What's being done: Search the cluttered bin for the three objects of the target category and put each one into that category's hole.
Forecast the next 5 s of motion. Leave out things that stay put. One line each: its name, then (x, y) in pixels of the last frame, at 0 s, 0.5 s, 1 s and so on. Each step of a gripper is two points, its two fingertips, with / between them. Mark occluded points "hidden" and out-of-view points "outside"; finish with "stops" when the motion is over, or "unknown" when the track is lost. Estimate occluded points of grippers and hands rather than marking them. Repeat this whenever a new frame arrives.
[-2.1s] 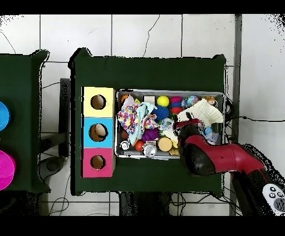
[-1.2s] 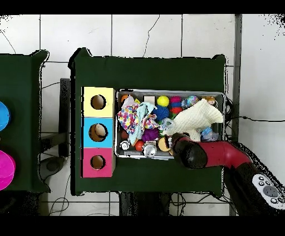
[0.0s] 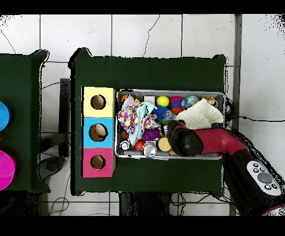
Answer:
plastic-wrapped blue patterned ball: (168, 117) (171, 115) (172, 115) (172, 115) (174, 114) (175, 113) (175, 113) (175, 113) (175, 112) stops
gripper: (165, 122)/(173, 120) (167, 119)/(176, 117) (170, 120)/(178, 118) (169, 120)/(177, 118) (170, 120)/(178, 118) (173, 117)/(181, 116) (171, 117)/(179, 116) stops

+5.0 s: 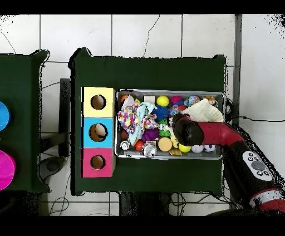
gripper: (172, 115)/(179, 114) (173, 113)/(182, 112) (177, 111)/(185, 110) (182, 111)/(190, 110) (176, 108)/(185, 105) (166, 113)/(172, 107) (162, 111)/(168, 104) (164, 102)/(170, 96) (168, 102)/(174, 95) (170, 108)/(176, 102) (167, 112)/(172, 106)

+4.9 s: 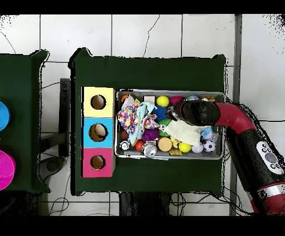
gripper: (169, 111)/(174, 105) (166, 112)/(171, 106) (164, 111)/(169, 105) (164, 112)/(169, 105) (165, 114)/(168, 107) (161, 119)/(164, 111) (162, 117)/(164, 109) (161, 116)/(163, 108) (166, 108)/(171, 100) (171, 104)/(178, 99) (179, 110)/(187, 107)

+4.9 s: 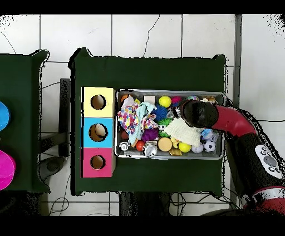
cream knitted cloth: (194, 123) (195, 124) (196, 127) (196, 129) (196, 128) (195, 126) stops
gripper: (176, 108)/(184, 105) (187, 116)/(195, 115) (192, 120)/(199, 125) (192, 120)/(197, 126) (192, 117)/(197, 123) (186, 112)/(191, 119) (180, 106)/(185, 113) (177, 100)/(182, 107) (175, 104)/(180, 110) (169, 112)/(174, 119) (171, 114)/(175, 120)

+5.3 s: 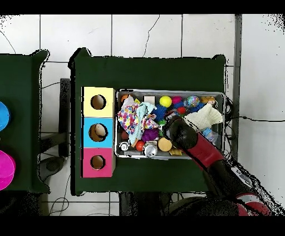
plastic-wrapped blue patterned ball: (171, 115) (171, 116) (172, 116) (172, 116) (175, 115) (177, 113) (178, 111) (174, 110) (166, 112) (156, 115) (141, 119)
gripper: (171, 113)/(175, 120) (170, 114)/(175, 120) (173, 117)/(173, 117) (172, 117)/(173, 118) (170, 119)/(171, 119) (173, 119)/(174, 120) (176, 117)/(176, 117) (176, 113)/(176, 113) (167, 116)/(167, 116) (156, 118)/(156, 118) (140, 122)/(140, 122)

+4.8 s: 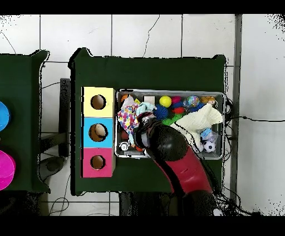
plastic-wrapped blue patterned ball: (148, 117) (130, 121) (109, 124) (98, 123) (93, 129) (97, 131) (98, 130) (101, 130) (101, 130) (102, 130) (105, 129)
gripper: (146, 121)/(146, 121) (127, 126)/(127, 126) (103, 129)/(103, 129) (92, 125)/(92, 125) (86, 130)/(86, 130) (95, 137)/(95, 137) (96, 133)/(96, 133) (97, 130)/(97, 130) (98, 130)/(98, 130) (105, 126)/(104, 135) (112, 125)/(111, 134)

